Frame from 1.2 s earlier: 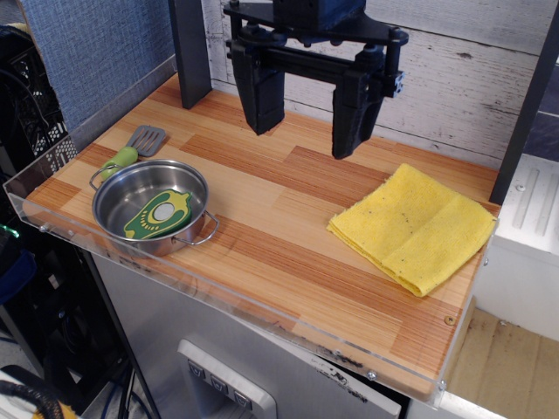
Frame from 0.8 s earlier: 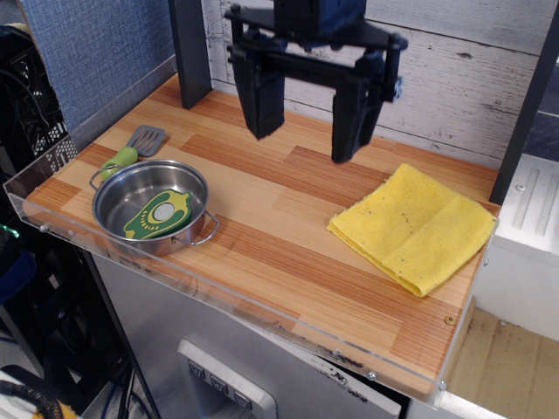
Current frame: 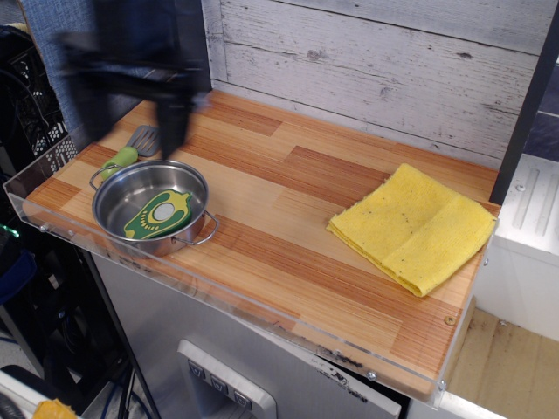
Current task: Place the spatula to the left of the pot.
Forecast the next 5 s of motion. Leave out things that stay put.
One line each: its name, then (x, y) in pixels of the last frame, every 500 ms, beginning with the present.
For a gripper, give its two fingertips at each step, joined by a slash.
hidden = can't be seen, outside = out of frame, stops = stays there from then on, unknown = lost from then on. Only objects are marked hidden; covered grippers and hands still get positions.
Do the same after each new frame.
green-handled gray spatula: (134, 151) (134, 151) (134, 151) (134, 151) (137, 152) (147, 153) (133, 156) (87, 161) (118, 107) (244, 128) (358, 244)
steel pot: (152, 208) (152, 208) (152, 208) (152, 208) (152, 208) (153, 208) (159, 210) (171, 215) stops
green toy pepper half: (160, 216) (160, 216) (160, 216) (160, 216) (160, 216) (160, 217) (169, 216) (186, 214) (190, 213) stops
black robot gripper: (98, 139)/(168, 156) (25, 145)/(84, 155) (38, 123)/(95, 131) (61, 114)/(117, 123) (101, 140)/(152, 148) (123, 167)/(171, 173) (111, 169)/(149, 175) (63, 176)/(97, 181) (93, 119)/(128, 125) (220, 141)/(255, 149) (334, 261)/(371, 274)

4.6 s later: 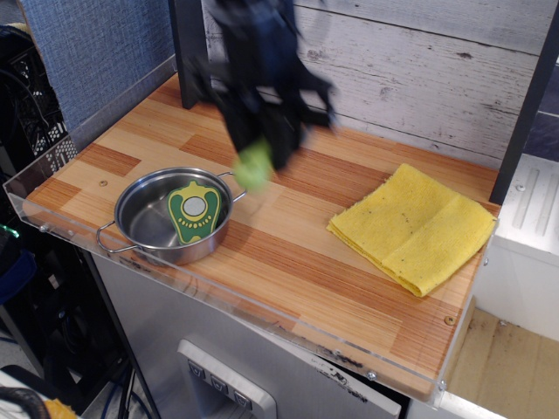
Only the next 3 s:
green-handled gray spatula: (269, 145) (380, 269) (353, 283) (312, 274) (353, 277) stops
black robot gripper: (246, 159)/(280, 168) (355, 287)/(394, 300) (330, 306)/(368, 315) (291, 296)/(328, 304) (331, 294)/(368, 306) (312, 270)/(375, 284) (290, 210)/(373, 227)

